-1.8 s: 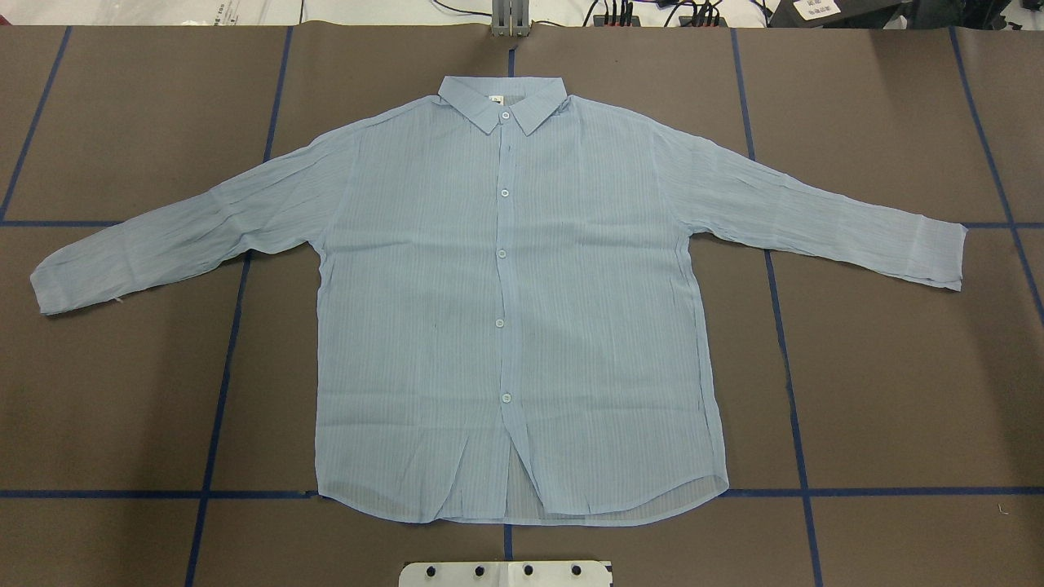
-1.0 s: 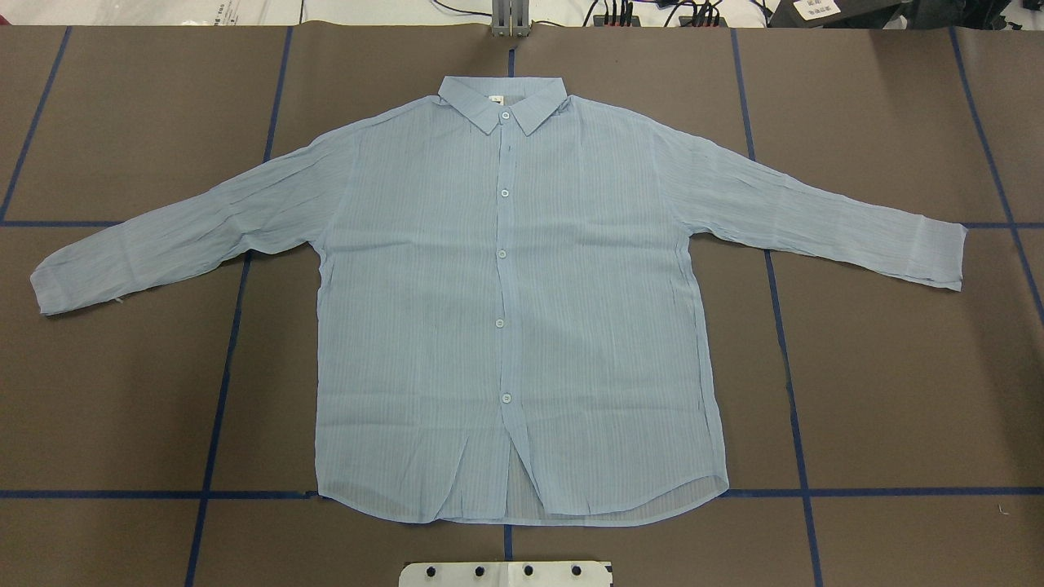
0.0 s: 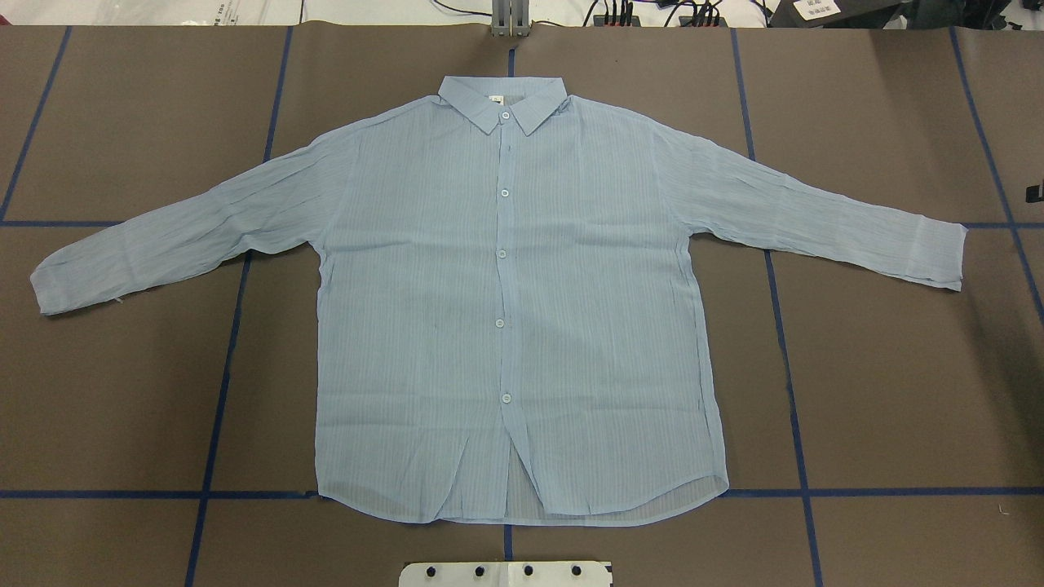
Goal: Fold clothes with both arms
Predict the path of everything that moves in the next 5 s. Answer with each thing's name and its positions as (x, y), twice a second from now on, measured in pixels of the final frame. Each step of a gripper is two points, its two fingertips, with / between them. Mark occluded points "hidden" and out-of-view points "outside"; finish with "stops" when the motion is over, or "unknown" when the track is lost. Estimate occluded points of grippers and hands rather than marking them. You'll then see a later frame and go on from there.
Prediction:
light blue button-up shirt: (506, 297) (506, 297) (506, 297) (506, 297) (506, 297) (504, 296) (501, 295) (492, 295) (483, 295) (476, 297) (473, 300)
robot's right gripper: (1030, 195)/outside (969, 224)/(1022, 229) (939, 241)/(990, 243) (937, 246)/(969, 247) (939, 250)/(966, 250) (947, 247)/(948, 247) (902, 184)/(902, 184) (800, 92)/(801, 92) (637, 77)/(638, 77) (485, 138)/(485, 138) (412, 192)/(432, 191)

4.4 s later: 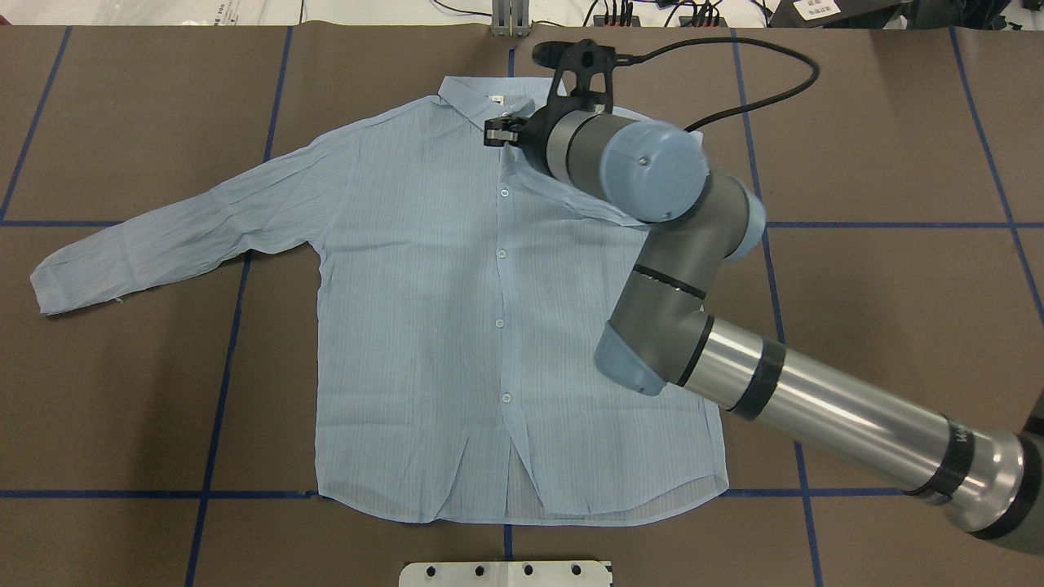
robot's left gripper: outside outside outside outside outside outside/(12, 197) outside/(46, 249) (12, 280)/(60, 289) (30, 293)/(75, 302) (38, 297)/(80, 306) (42, 299)/(80, 307)
robot's right gripper: (503, 127)/(504, 127) (415, 188)/(431, 187) (412, 195)/(467, 194) (524, 115)/(586, 121) (720, 66)/(783, 66) (892, 82)/(956, 78) (922, 95)/(987, 91) (928, 100)/(992, 96) stops

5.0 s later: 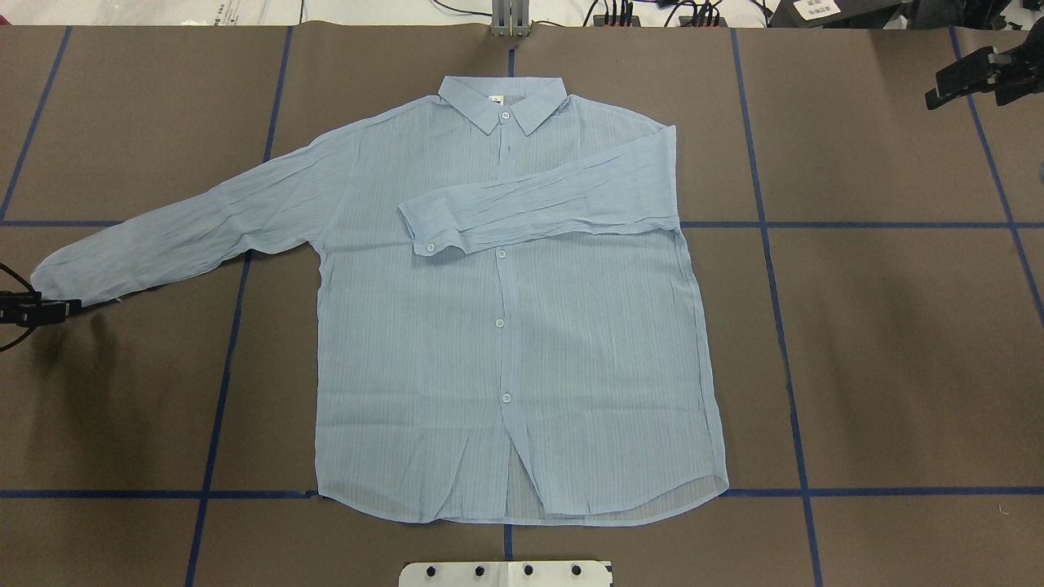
light blue button-up shirt: (473, 300) (473, 300) (478, 300) (483, 300) (491, 301) (502, 303) (509, 304) stops
robot's left gripper: (42, 299)/(80, 307) (53, 301)/(75, 306) (72, 297)/(73, 297) (123, 259)/(123, 259) (251, 190)/(252, 190) (412, 160)/(413, 160) (512, 146)/(513, 146) (574, 207)/(575, 207) (567, 251)/(605, 251) (504, 262)/(563, 274) (389, 298)/(444, 312)
robot's right gripper: (930, 103)/(994, 99) (930, 103)/(995, 99) (930, 103)/(995, 100) (931, 104)/(995, 101) (933, 109)/(997, 105) (934, 112)/(999, 108) (938, 115)/(1002, 112) (938, 117)/(1003, 114) (937, 113)/(1002, 110) (909, 123)/(975, 120) (818, 221)/(887, 226)

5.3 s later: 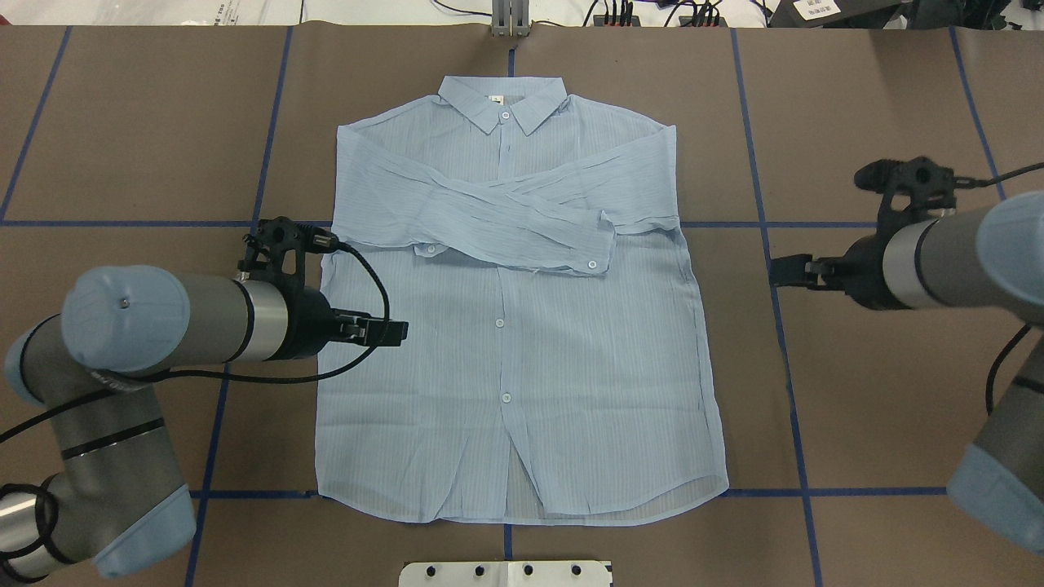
robot's left gripper: (352, 319)/(408, 331) (309, 410)/(367, 415) (307, 459)/(362, 460) (317, 464)/(350, 465) (317, 478)/(350, 479) (325, 486)/(347, 486) (339, 484)/(340, 484) (348, 483)/(348, 483) (352, 476)/(352, 476) stops
robot's right gripper: (777, 276)/(845, 283) (729, 351)/(796, 359) (724, 363)/(791, 371) (722, 366)/(789, 373) (722, 367)/(789, 375) (721, 370)/(787, 377) (719, 372)/(786, 379) (722, 397)/(784, 409) (713, 441)/(754, 449) (703, 456)/(742, 462) (703, 459)/(733, 463)

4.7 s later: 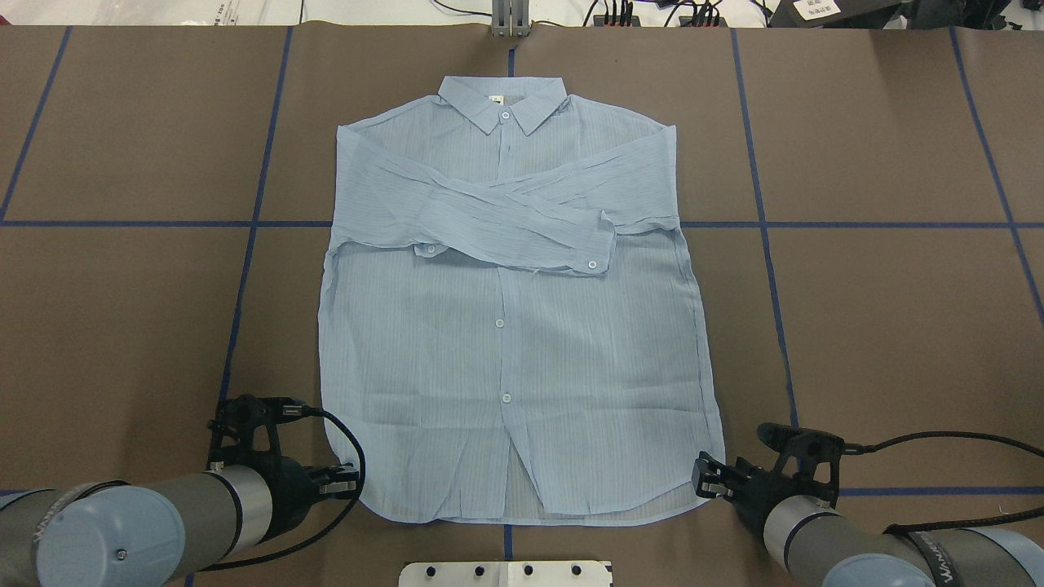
light blue button-up shirt: (514, 307) (514, 307) (517, 330) (521, 357) (525, 384) (524, 319) (522, 283) (523, 274) stops
robot's left gripper: (351, 471)/(352, 471) (351, 470)/(351, 470) (351, 471)/(352, 471) (332, 494)/(333, 494) (285, 511)/(285, 511) (325, 360)/(326, 360) (330, 250)/(331, 250) (367, 187)/(367, 187) (364, 186)/(365, 186) (359, 195)/(359, 195) (340, 195)/(368, 200)
robot's right gripper: (701, 457)/(736, 463) (710, 460)/(724, 462) (725, 461)/(725, 461) (769, 482)/(769, 482) (792, 463)/(792, 463) (748, 340)/(748, 340) (727, 221)/(727, 221) (704, 160)/(704, 160) (698, 175)/(698, 175) (683, 207)/(683, 207) (682, 195)/(709, 198)

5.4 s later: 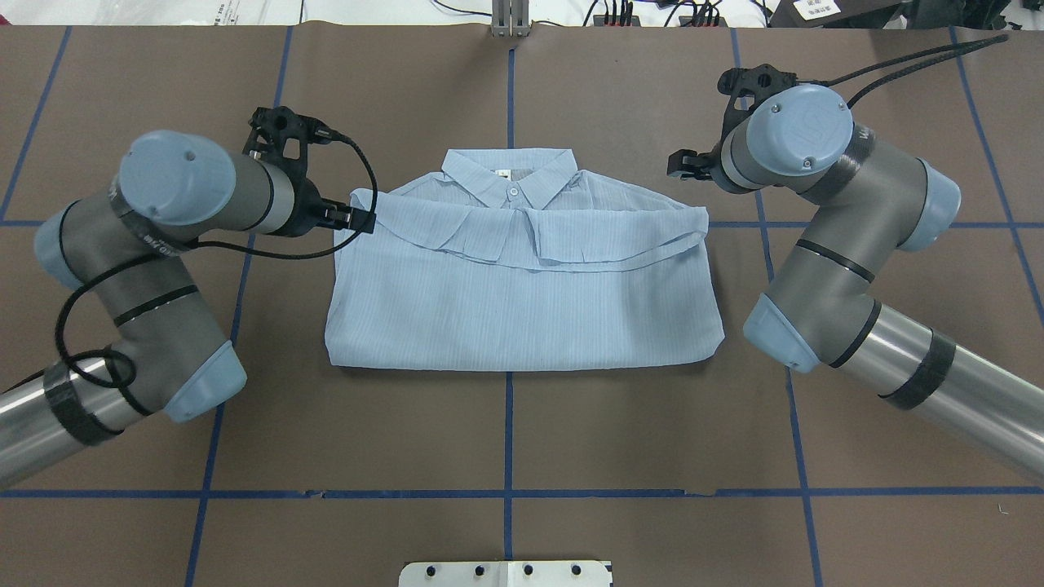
light blue button-up shirt: (522, 274) (522, 274) (522, 274) (522, 274) (517, 270) (489, 257) (427, 237) (384, 223) stops
robot's left gripper: (313, 211)/(368, 224) (307, 309)/(364, 320) (323, 350)/(374, 358) (348, 354)/(371, 357) (350, 338)/(351, 338) (273, 253)/(273, 253) (225, 142)/(225, 142) (245, 79)/(245, 79) (214, 67)/(250, 83) (201, 62)/(255, 86) (200, 62)/(255, 86)
robot's right gripper: (686, 175)/(744, 180) (687, 173)/(748, 178) (687, 172)/(747, 179) (686, 173)/(747, 179) (685, 174)/(746, 180) (681, 176)/(741, 182) (674, 179)/(734, 185) (655, 176)/(715, 183) (555, 154)/(609, 178) (495, 163)/(541, 195) (482, 172)/(524, 202)

